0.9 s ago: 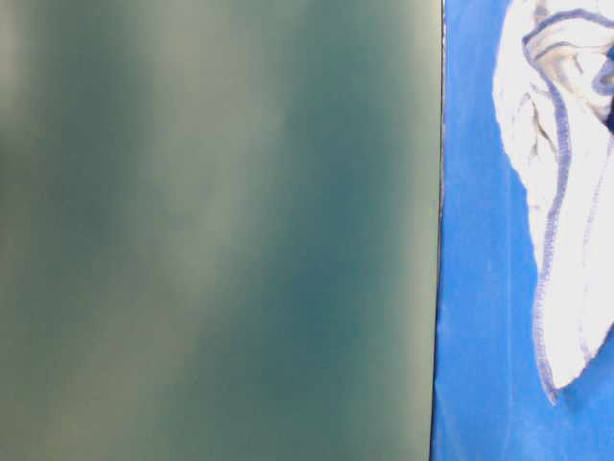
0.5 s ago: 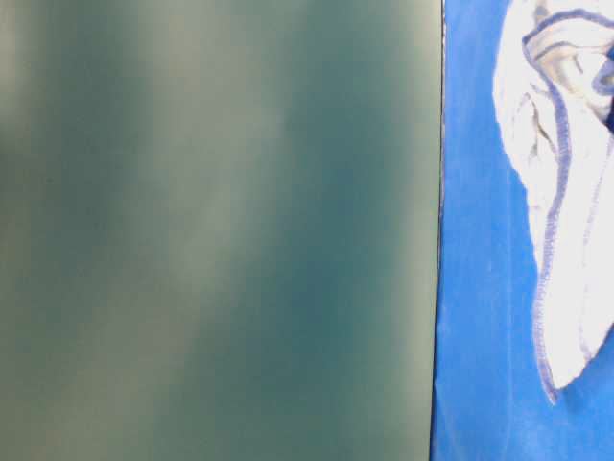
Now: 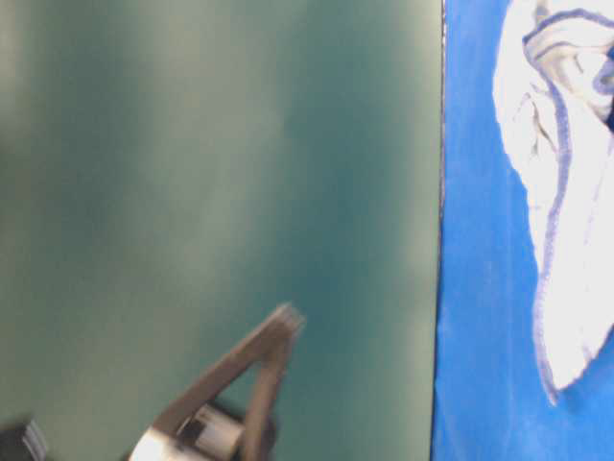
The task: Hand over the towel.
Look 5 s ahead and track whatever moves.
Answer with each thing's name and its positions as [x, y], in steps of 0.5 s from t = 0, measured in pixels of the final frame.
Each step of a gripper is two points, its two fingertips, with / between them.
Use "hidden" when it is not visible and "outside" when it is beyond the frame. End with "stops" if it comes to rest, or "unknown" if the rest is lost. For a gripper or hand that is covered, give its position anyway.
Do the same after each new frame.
white towel with blue stripes: [568, 173] [568, 173] [568, 173] [492, 190] [333, 237] [272, 254] [276, 257] [277, 311] [276, 345] [258, 318] [189, 148]
left gripper: [287, 310]/[297, 318] [435, 258]/[440, 265] [582, 205]/[583, 211] [439, 214]/[437, 221] [225, 258]/[229, 267] [142, 275]/[148, 285] [142, 277]/[148, 287] [135, 287]/[142, 296] [132, 291]/[139, 300] [112, 286]/[132, 294] [69, 386]/[112, 359]
right gripper: outside outside outside outside outside [121, 19]/[133, 16] [189, 144]/[200, 138] [259, 292]/[267, 274] [274, 330]/[281, 315] [252, 284]/[257, 277] [186, 111]/[191, 103]

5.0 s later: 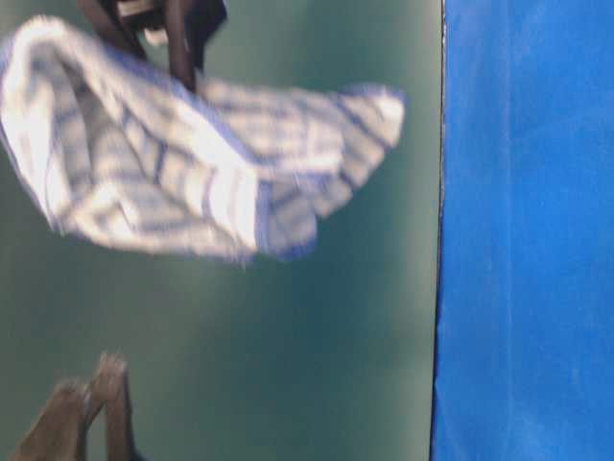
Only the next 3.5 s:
white towel with blue stripes: [189, 149] [197, 127] [390, 184] [545, 230] [548, 233] [561, 248] [566, 254] [566, 254]
left gripper: [70, 385]/[112, 358] [40, 425]/[87, 392] [46, 425]/[92, 391] [51, 424]/[95, 391] [53, 425]/[97, 391] [57, 426]/[101, 392] [74, 425]/[114, 390] outside
right gripper: [186, 111]/[191, 104] [196, 88]/[200, 82] [401, 155]/[404, 146] [566, 208]/[568, 197] [519, 198]/[523, 186] [282, 141]/[294, 134] [156, 84]/[178, 93] outside

